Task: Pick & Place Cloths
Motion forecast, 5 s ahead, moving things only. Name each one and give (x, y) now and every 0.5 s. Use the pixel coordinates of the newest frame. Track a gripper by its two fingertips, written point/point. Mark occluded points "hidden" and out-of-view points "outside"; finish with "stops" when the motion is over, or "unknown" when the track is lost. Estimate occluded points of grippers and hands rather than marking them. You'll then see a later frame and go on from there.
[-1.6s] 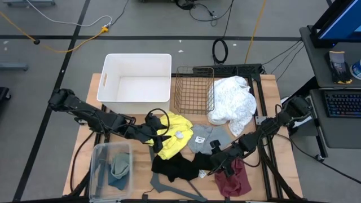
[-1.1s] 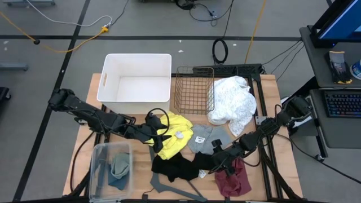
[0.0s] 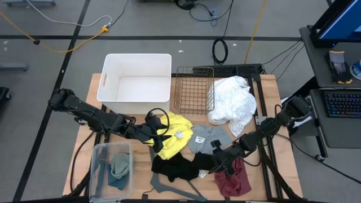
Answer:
black sock: (205, 162) (205, 162) (204, 161) (205, 156) (207, 150) (209, 143) (213, 135) (210, 131) (211, 130) (212, 132) (195, 120)
robot's left gripper: (169, 127)/(172, 136) (169, 127)/(172, 136) (169, 127)/(172, 136) (169, 127)/(172, 136) (177, 128)/(178, 138) (181, 125)/(181, 136) (194, 129)/(194, 139) (208, 130)/(209, 141) (211, 127)/(212, 137) (211, 122)/(211, 123) (200, 107)/(200, 107)
robot's right gripper: (213, 167)/(210, 162) (210, 170)/(207, 162) (208, 167)/(205, 160) (207, 164)/(207, 164) (208, 157)/(208, 157) (216, 139)/(216, 139) (219, 128)/(219, 128) (213, 129)/(213, 129) (214, 128)/(214, 128) (213, 135)/(213, 134) (211, 148)/(209, 144)

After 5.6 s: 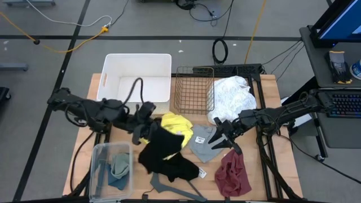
black sock: (159, 147) (137, 171) (127, 170) (117, 170) (109, 169) (109, 170) (110, 171) (111, 173) stops
robot's left gripper: (174, 137)/(174, 137) (149, 170)/(149, 170) (124, 177)/(124, 177) (113, 170)/(113, 170) (114, 167)/(114, 167) (113, 165)/(113, 165) (116, 167)/(119, 169) (113, 174)/(120, 177) (113, 176)/(117, 177) (134, 167)/(134, 167) (145, 146)/(145, 147)

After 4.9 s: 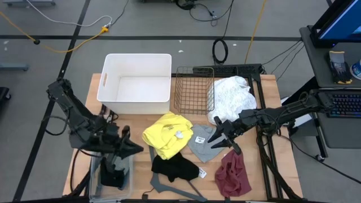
maroon garment: (233, 175) (233, 175) (233, 175) (233, 175) (233, 175) (233, 177) (233, 178) (225, 172) (206, 147) (198, 142) (194, 142)
robot's left gripper: (144, 150)/(144, 150) (150, 139)/(150, 139) (153, 133)/(153, 135) (154, 132)/(154, 133) (154, 132)/(154, 133) (154, 132)/(154, 133) (154, 131)/(154, 133) (160, 125)/(161, 129) (178, 123)/(177, 133) (192, 130)/(190, 141) (203, 136)/(202, 147)
robot's right gripper: (211, 148)/(208, 143) (223, 162)/(220, 159) (241, 167)/(239, 165) (243, 164)/(237, 157) (241, 162)/(233, 156) (238, 159)/(233, 155) (241, 165)/(241, 165) (228, 163)/(228, 163) (220, 141)/(220, 141) (203, 133)/(203, 133) (196, 132)/(196, 132)

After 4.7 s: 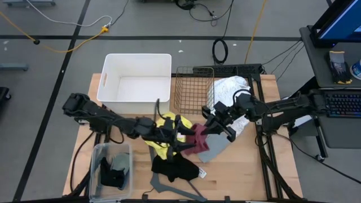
maroon garment: (195, 140) (193, 144) (190, 148) (188, 152) (168, 142) (176, 113) (184, 103) (193, 93) (199, 85) (197, 87) (196, 89)
robot's left gripper: (198, 134)/(196, 145) (203, 135)/(202, 146) (203, 141)/(203, 141) (192, 151)/(192, 151) (178, 138)/(178, 138) (182, 102)/(182, 102) (194, 74)/(194, 74) (203, 66)/(203, 66) (205, 75)/(205, 75) (203, 80)/(203, 80) (201, 79)/(203, 83)
robot's right gripper: (199, 133)/(199, 133) (194, 130)/(194, 130) (196, 133)/(195, 133) (213, 153)/(209, 151) (219, 156)/(214, 155) (220, 157)/(216, 156) (230, 151)/(227, 148) (236, 148)/(234, 145) stops

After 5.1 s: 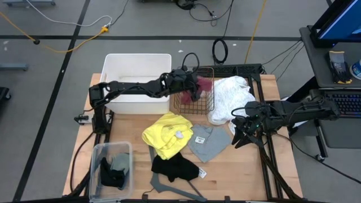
maroon garment: (196, 90) (197, 91) (196, 94) (195, 94) (195, 97) stops
robot's left gripper: (201, 78)/(203, 83) (200, 80)/(203, 86) (198, 83)/(200, 90) (196, 81)/(199, 90) (201, 80)/(204, 90) (193, 106)/(193, 109) (179, 141)/(179, 142) (173, 157)/(173, 159) (179, 164)/(178, 171) (180, 167)/(180, 175) (177, 164)/(178, 172)
robot's right gripper: (236, 148)/(233, 145) (236, 148)/(233, 145) (236, 148)/(233, 145) (236, 148)/(233, 145) (236, 148)/(233, 145) (228, 145)/(225, 142) (222, 145)/(220, 141) (222, 145)/(219, 141) (224, 145)/(221, 142) stops

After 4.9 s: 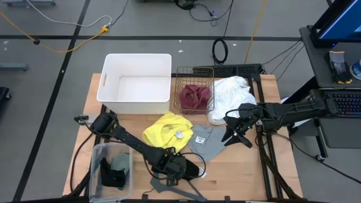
black garment with tag: (175, 167) (177, 167) (184, 166) (193, 151) (199, 138) (204, 126) (205, 120) (206, 120) (206, 119) (206, 118) (209, 106)
robot's left gripper: (177, 164)/(178, 172) (179, 170)/(179, 170) (182, 164)/(182, 164) (191, 150)/(191, 150) (202, 126)/(202, 126) (205, 112)/(205, 112) (211, 111)/(211, 111) (216, 120)/(216, 120) (215, 120)/(215, 121) (209, 106)/(210, 116) (192, 92)/(195, 104)
robot's right gripper: (225, 145)/(222, 142) (225, 145)/(222, 142) (224, 145)/(222, 142) (221, 142)/(218, 139) (219, 132)/(215, 125) (212, 128)/(209, 114) (205, 123)/(204, 108) (202, 117)/(203, 105) (202, 114)/(202, 114) (202, 116)/(202, 116) (210, 100)/(210, 100)

